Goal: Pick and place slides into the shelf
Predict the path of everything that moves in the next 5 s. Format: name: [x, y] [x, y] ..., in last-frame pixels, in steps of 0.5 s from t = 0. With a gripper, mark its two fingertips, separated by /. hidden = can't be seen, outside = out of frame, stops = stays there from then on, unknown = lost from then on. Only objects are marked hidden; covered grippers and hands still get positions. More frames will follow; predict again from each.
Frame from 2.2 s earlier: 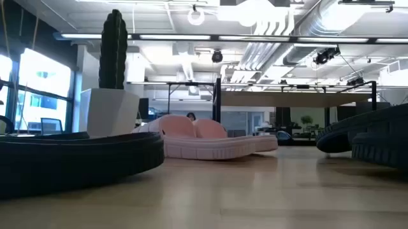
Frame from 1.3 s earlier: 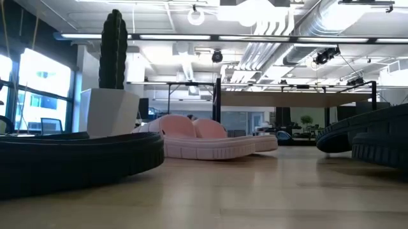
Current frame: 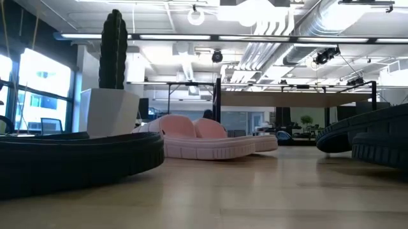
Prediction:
black slide sandal: [373, 127] [373, 127] [373, 127] [373, 127] [373, 127] [373, 127] [373, 127] [373, 127] [373, 128] [372, 128] [366, 114]

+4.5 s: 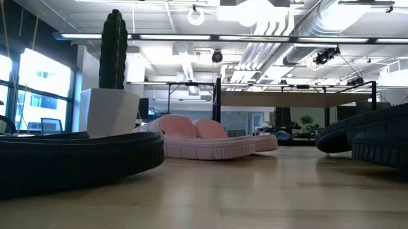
black slide sandal: [372, 128] [366, 114] [359, 99] [349, 83] [327, 63] [304, 43] [283, 38] [263, 58] [258, 70] [259, 78] [263, 80]
robot's right gripper: outside outside outside outside outside outside [296, 14]/[296, 17] [273, 43]/[274, 46] [268, 63]/[269, 65] [268, 66]/[270, 70] [267, 66]/[274, 78]

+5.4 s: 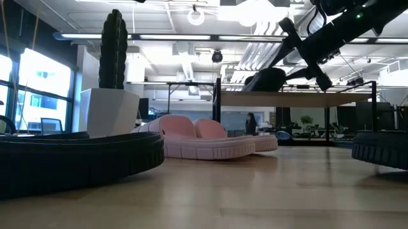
robot's right gripper: [268, 69]/[276, 81] [276, 72]/[285, 84] [276, 75]/[286, 87] [280, 57]/[289, 71] outside outside outside outside outside outside outside

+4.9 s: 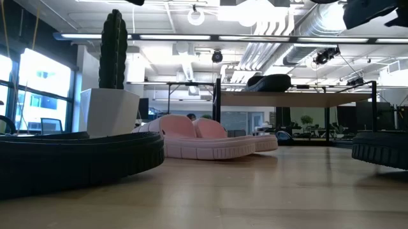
black slide sandal: [392, 149] [392, 149] [392, 149] [392, 149] [392, 149] [396, 149] [356, 97] [271, 22] hidden [288, 11] [305, 43]
robot's right gripper: outside outside outside outside outside outside outside outside outside [293, 3]/[293, 3] [303, 41]/[303, 41]

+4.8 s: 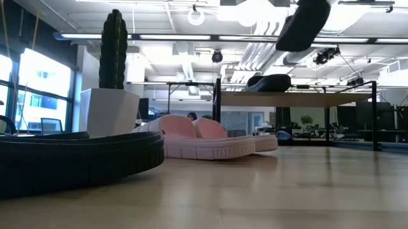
black slide sandal: [303, 24] [307, 72] [307, 78] [308, 83] stops
robot's left gripper: outside outside outside outside outside outside outside outside [130, 46]/[121, 41] [128, 44]/[118, 38] [127, 43]/[117, 37]
robot's right gripper: [303, 24]/[303, 24] [303, 64]/[303, 64] [297, 74]/[297, 74] [297, 79]/[297, 79] [295, 81]/[295, 78] [300, 70]/[301, 67] [294, 53]/[295, 52] outside [246, 24]/[245, 24] [187, 76]/[185, 72] [179, 112]/[177, 107]

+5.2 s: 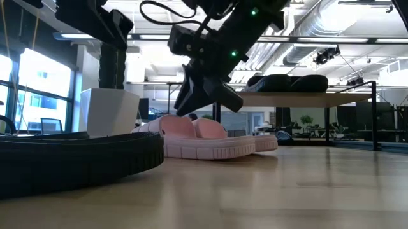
pink slide sandal: [193, 140] [191, 140] [189, 140] [187, 140] [179, 134] [244, 108] [317, 84] [318, 90] [295, 120] [279, 151] [279, 151]
robot's right gripper: [179, 113]/[177, 108] [176, 115]/[174, 110] [175, 114]/[173, 109] [172, 124]/[171, 120] [167, 107]/[167, 107] [214, 74]/[214, 74] [303, 48]/[303, 48] [261, 83]/[261, 83] [250, 90]/[249, 89] [248, 76]/[244, 74] [221, 96]/[219, 92]

